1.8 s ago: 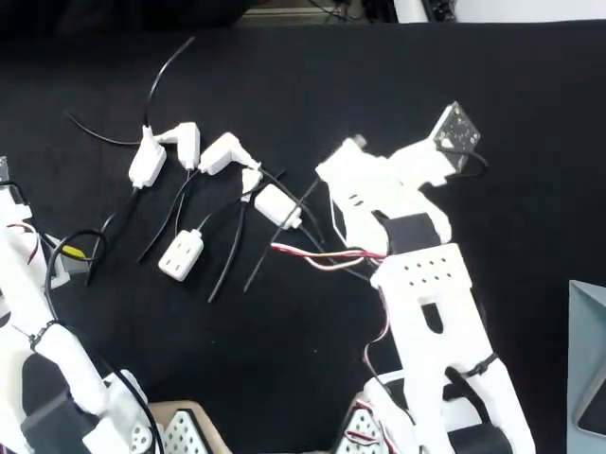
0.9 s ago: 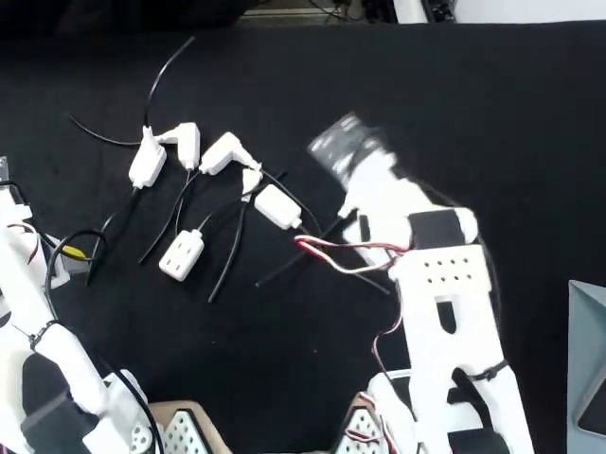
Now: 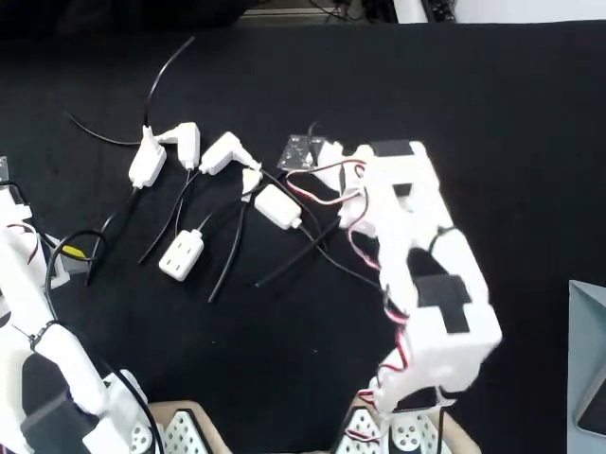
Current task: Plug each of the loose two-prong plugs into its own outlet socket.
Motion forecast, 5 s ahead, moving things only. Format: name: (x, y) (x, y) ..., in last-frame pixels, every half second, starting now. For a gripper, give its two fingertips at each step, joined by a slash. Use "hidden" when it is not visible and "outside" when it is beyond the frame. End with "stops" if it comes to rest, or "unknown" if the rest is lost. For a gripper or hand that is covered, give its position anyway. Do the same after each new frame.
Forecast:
left gripper: (80, 257)/(87, 255) (80, 258)/(87, 256) (83, 264)/(91, 262) (83, 264)/(91, 262) (83, 264)/(91, 262) (114, 270)/(122, 269) (137, 278)/(146, 277) (141, 285)/(151, 283) (143, 288)/(153, 286) stops
right gripper: (347, 203)/(358, 218) (345, 204)/(357, 215) (334, 207)/(347, 200) (334, 207)/(348, 200) (319, 208)/(343, 197) (305, 209)/(333, 197) (305, 209)/(333, 196) (308, 208)/(336, 196) (318, 208)/(344, 196) (330, 208)/(353, 197) (335, 208)/(348, 201)

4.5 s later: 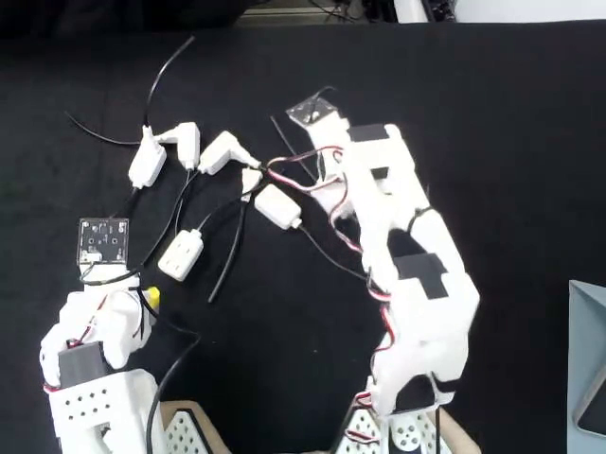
white two-prong plug with black cord: (345, 210) (346, 210) (332, 227) (319, 244) (309, 257) (311, 254) (309, 258) (308, 256) (308, 254) (309, 253) (302, 253)
right gripper: (330, 208)/(353, 197) (335, 208)/(348, 201) (322, 224)/(336, 217) (310, 240)/(323, 234) (299, 253)/(313, 247) (300, 252)/(315, 245) (298, 255)/(315, 248) (297, 254)/(316, 246) (296, 253)/(317, 245) (296, 252)/(317, 243) (293, 248)/(308, 242)

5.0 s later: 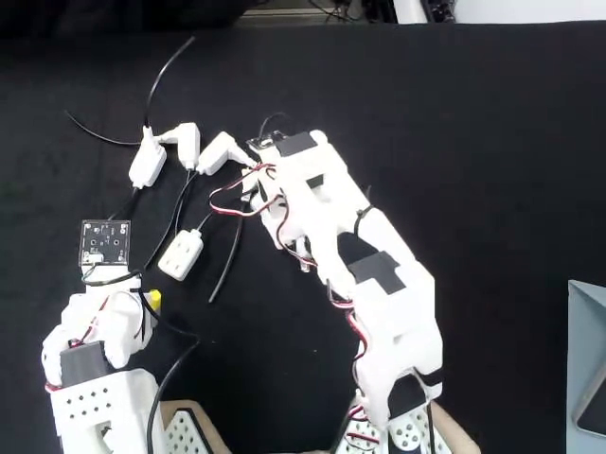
white two-prong plug with black cord: (302, 253) (305, 258) (305, 263) (304, 262) (288, 257) (263, 260) (257, 268) hidden (244, 259) hidden hidden
left gripper: (146, 293)/(156, 291) (146, 293)/(156, 291) (146, 293)/(156, 291) (144, 289)/(155, 287) (128, 260)/(154, 253) (144, 227)/(187, 220) (204, 231)/(245, 244) (168, 237)/(212, 245) (64, 238)/(103, 221) (54, 263)/(59, 257) (56, 267)/(61, 261)
right gripper: (293, 248)/(308, 242) (294, 253)/(308, 246) (294, 257)/(308, 251) (293, 256)/(306, 250) (279, 254)/(292, 247) (257, 257)/(269, 250) (253, 265)/(265, 259) (252, 264)/(265, 259) (228, 255)/(242, 251) (184, 249)/(197, 244) (172, 253)/(185, 248)

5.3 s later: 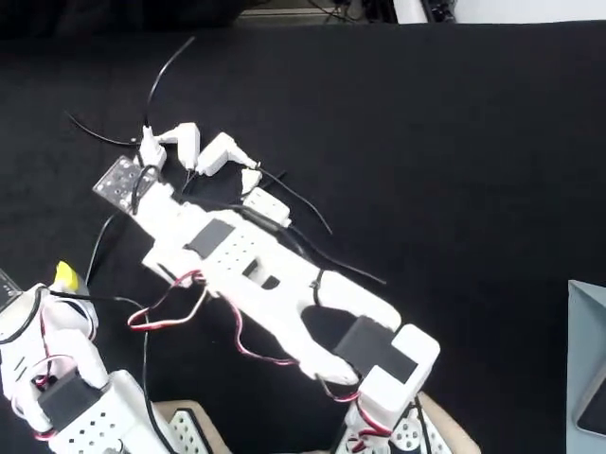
right gripper: (170, 253)/(184, 248) (170, 253)/(184, 248) (171, 253)/(184, 248) (171, 253)/(184, 248) (171, 253)/(185, 248) (167, 225)/(180, 219) (162, 197)/(175, 189) (161, 192)/(179, 177) (167, 196)/(188, 174) (196, 214)/(212, 192) (225, 233)/(235, 210)

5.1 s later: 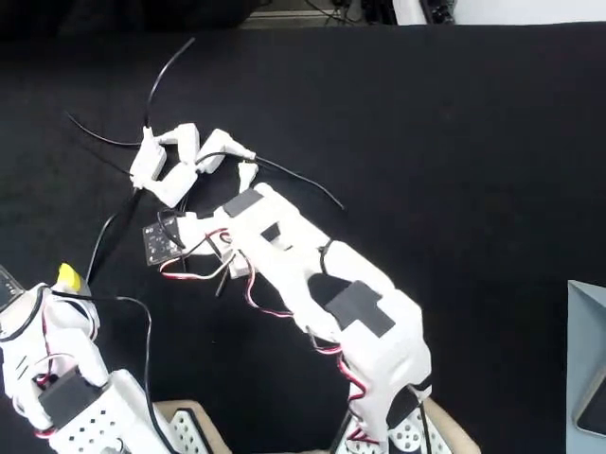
white two-prong plug with black cord: (246, 177) hidden hidden hidden hidden (339, 281) (333, 282) hidden hidden (345, 292) hidden
right gripper: (231, 236)/(240, 214) (232, 238)/(240, 221) (233, 240)/(240, 228) (287, 248)/(296, 238) (322, 254)/(332, 245) (309, 255)/(318, 247) (311, 259)/(326, 250) (313, 273)/(337, 261) (316, 278)/(340, 266) (332, 281)/(349, 275) (337, 279)/(353, 274)

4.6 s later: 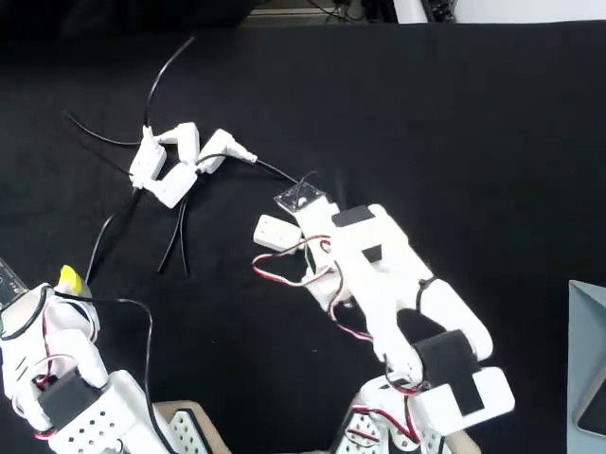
white two-prong plug with black cord: (345, 292) hidden hidden (342, 287) (345, 285) (352, 281) (350, 284) (339, 281) (332, 269) (326, 256) (321, 243)
white outlet socket with black cord: (278, 235) (278, 235) (278, 235) (278, 235) (278, 235) (278, 235) (278, 235) (267, 229) stops
left gripper: (61, 271)/(65, 266) (61, 271)/(65, 266) (61, 271)/(65, 266) (61, 271)/(65, 266) (61, 271)/(65, 266) (61, 271)/(65, 266) (61, 271)/(65, 266) (61, 271)/(65, 266) (66, 262)/(82, 254) (74, 251)/(102, 239) (81, 240)/(123, 224)
right gripper: (336, 282)/(351, 277) (337, 278)/(353, 273) (334, 275)/(352, 270) (334, 276)/(352, 270) (336, 275)/(359, 268) (340, 274)/(363, 268) (340, 276)/(357, 271) (331, 273)/(346, 269) (326, 263)/(340, 259) (322, 253)/(336, 248) (318, 242)/(331, 238)

